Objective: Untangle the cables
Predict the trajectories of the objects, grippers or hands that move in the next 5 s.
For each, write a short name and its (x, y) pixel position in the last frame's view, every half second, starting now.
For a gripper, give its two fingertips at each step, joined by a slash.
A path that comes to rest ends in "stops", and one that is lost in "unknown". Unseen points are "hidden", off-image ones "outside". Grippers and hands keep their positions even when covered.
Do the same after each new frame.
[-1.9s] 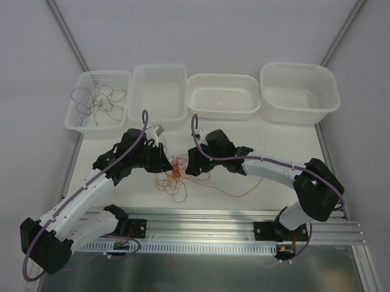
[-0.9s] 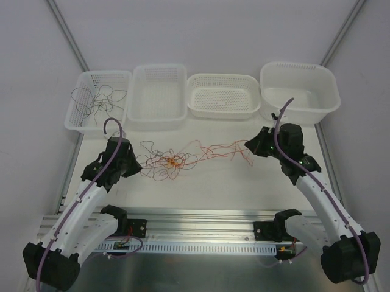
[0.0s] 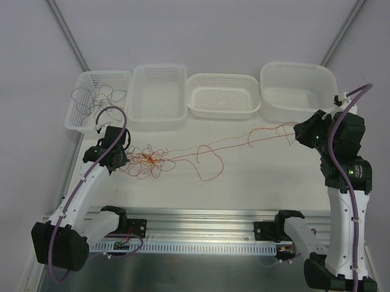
tangled cable bundle: (158, 161) (170, 165) (170, 165) (169, 164) (166, 157) (173, 159) (179, 162) (183, 165) (187, 169) (190, 171) (193, 170)
red cable: (149, 162) (157, 165) (160, 165) (160, 164) (157, 158) (164, 160) (171, 164) (176, 168) (182, 172) (185, 174) (188, 173)
long red cable: (241, 145) (212, 168) (209, 168) (208, 166) (204, 154) (218, 157) (233, 160) (234, 162) stops
robot's left gripper: (117, 162)/(118, 162) (138, 159)/(138, 159) (140, 159)/(141, 159) (139, 158)/(139, 158) (129, 156)/(130, 156) (131, 148)/(132, 148) (141, 158)/(143, 158) (152, 165)/(169, 163) (171, 176)/(185, 176) (183, 172)/(190, 173) (186, 174)/(187, 174)
robot's right gripper: (297, 126)/(297, 126) (253, 153)/(269, 154) (199, 173)/(207, 165) (190, 180)/(192, 178) (222, 142)/(222, 142) (277, 126)/(277, 126) (259, 148)/(262, 149) (228, 155)/(241, 152) (199, 171)/(206, 166) (191, 177)/(198, 173) (191, 175)/(193, 174)

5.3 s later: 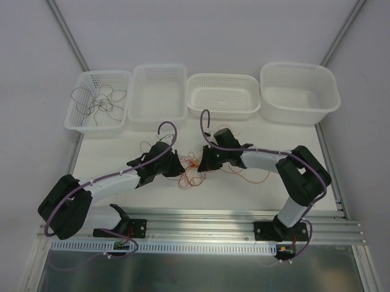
tangled cable bundle: (196, 167) (224, 154) (250, 144) (246, 160) (232, 173) (232, 172) (231, 172) (231, 171) stops
red cable: (191, 170) (220, 156) (247, 143) (244, 160) (225, 177) (225, 177) (224, 177) (221, 176) (220, 175) stops
long red cable: (238, 161) (248, 157) (257, 154) (259, 164) (258, 169) (256, 170) stops
robot's left gripper: (183, 169)/(183, 169) (158, 163)/(159, 163) (123, 144)/(124, 144) (129, 166)/(132, 165) (148, 170)/(166, 168) (192, 170)/(209, 172) (209, 173)/(222, 175) (217, 174)/(219, 174) (218, 174)/(218, 174) (216, 175)/(217, 175) (204, 176)/(215, 174)
robot's right gripper: (199, 170)/(199, 170) (229, 157)/(229, 157) (268, 135)/(268, 135) (259, 153)/(259, 153) (250, 158)/(258, 158) (233, 175)/(239, 176) (228, 171)/(233, 173) (226, 172)/(231, 175) (223, 173)/(228, 176) (223, 173)/(224, 174) (222, 172)/(222, 172)

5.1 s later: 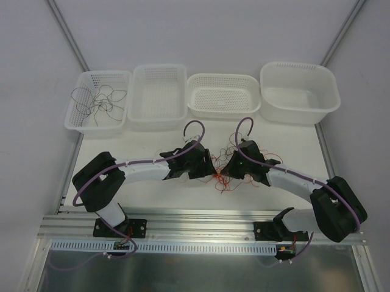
tangled cable bundle: (229, 170) (227, 170) (227, 169) (229, 162) (250, 153) (253, 155) (256, 160) (257, 163) (257, 164) stops
red cable: (218, 173) (215, 172) (214, 171) (204, 159) (187, 144) (167, 142) (168, 161) (178, 176) (182, 179) (178, 167) (154, 120)
long red cable: (255, 167) (255, 167) (255, 167) (253, 169) (261, 161) (263, 163) (265, 165) (266, 166) stops
robot's left gripper: (205, 175)/(216, 173) (207, 171)/(213, 169) (211, 172)/(212, 172) (183, 155)/(183, 155) (132, 141)/(132, 141) (96, 138)/(97, 138) (116, 162)/(122, 158) (136, 164)/(156, 158) (142, 165)/(161, 157) (150, 149)/(151, 148) (91, 63)/(92, 62)
robot's right gripper: (221, 172)/(221, 172) (219, 173)/(219, 173) (217, 172)/(217, 172) (239, 160)/(239, 160) (275, 148)/(275, 148) (280, 145)/(280, 145) (275, 159)/(275, 159) (273, 159)/(273, 159) (272, 157)/(272, 157) (274, 157)/(274, 157) (279, 159)/(279, 159)

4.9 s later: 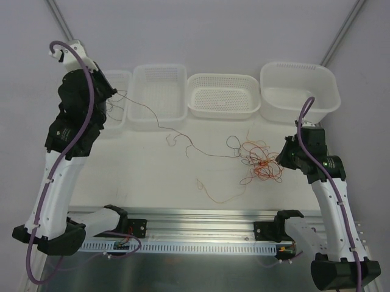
tangled cable bundle: (260, 164) (263, 164) (266, 165) (256, 164) (248, 166) (246, 166) (246, 167) (243, 170) (235, 170) (225, 170) (221, 170)
red cable: (160, 125) (132, 103) (100, 92) (129, 82) (131, 74) (144, 77) (156, 91) (159, 93) stops
long red cable: (267, 167) (271, 168) (277, 167) (271, 167) (266, 167) (265, 167) (265, 167) (262, 168) (256, 170) (247, 172) (245, 173)
robot's left gripper: (102, 75)/(103, 75) (62, 30)/(63, 30) (49, 35)/(51, 34) (83, 19)/(84, 19) (111, 15)/(112, 15) (117, 12)/(118, 12) (149, 69)/(150, 69) (158, 90)/(176, 90) (186, 146)/(202, 154) (189, 157)/(204, 164) (207, 160)/(214, 166)
robot's right gripper: (278, 159)/(278, 159) (286, 163)/(286, 163) (299, 161)/(299, 161) (261, 155)/(261, 155) (251, 157)/(251, 157) (248, 156)/(248, 156) (247, 157)/(247, 157) (243, 161)/(243, 161) (230, 155)/(230, 155) (234, 161)/(244, 161) (232, 170)/(239, 170)

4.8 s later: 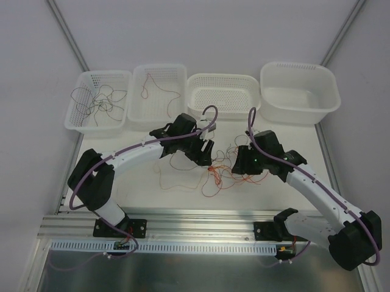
tangled cable bundle: (222, 170) (221, 170) (220, 170) (218, 169) (213, 165) (202, 157) (193, 156) (187, 158) (184, 158) (177, 156) (167, 158)
long red cable: (245, 173) (244, 173) (243, 172) (242, 172) (238, 169) (238, 161) (240, 162) (225, 170) (222, 170) (230, 158) (258, 137)
robot's left gripper: (203, 156)/(212, 164) (211, 167)/(216, 172) (214, 169)/(214, 170) (214, 164)/(214, 164) (205, 162)/(205, 162) (177, 152)/(178, 151) (144, 153)/(145, 153) (137, 151)/(138, 151) (134, 152)/(135, 152) (125, 151)/(126, 150) (118, 155)/(119, 155)
robot's right gripper: (233, 171)/(240, 171) (231, 172)/(239, 172) (228, 173)/(235, 172) (220, 170)/(226, 169) (226, 171)/(226, 171) (245, 160)/(245, 160) (276, 134)/(276, 134) (259, 161)/(272, 163) (241, 168)/(254, 171) (253, 162)/(253, 162) (331, 81)/(331, 81)

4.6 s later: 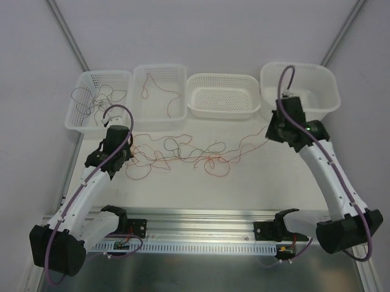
tangled cable bundle: (174, 156) (164, 158) (155, 158) (154, 161) (158, 163) (163, 164) (165, 164) (164, 164) (160, 163) (153, 163) (152, 165)
long red cable: (233, 153) (267, 131) (284, 121) (278, 131) (268, 148) (260, 164) (257, 170) (255, 170) (263, 166) (281, 144) (270, 148)
robot's left gripper: (122, 152)/(123, 152) (116, 156)/(117, 156) (104, 160)/(105, 159) (99, 161)/(100, 160) (107, 159)/(128, 150) (161, 150)/(181, 157) (192, 148)/(206, 157) (192, 157)/(201, 160) (177, 157)/(178, 157) (165, 160)/(166, 160) (157, 156)/(170, 153)
robot's right gripper: (270, 134)/(270, 134) (334, 81)/(334, 81) (351, 83)/(351, 83) (374, 89)/(374, 89) (279, 154)/(292, 161) (241, 160)/(255, 160) (230, 160)/(238, 159) (233, 162)/(237, 161) (244, 161)/(244, 161) (297, 124)/(297, 124) (283, 133)/(283, 133)

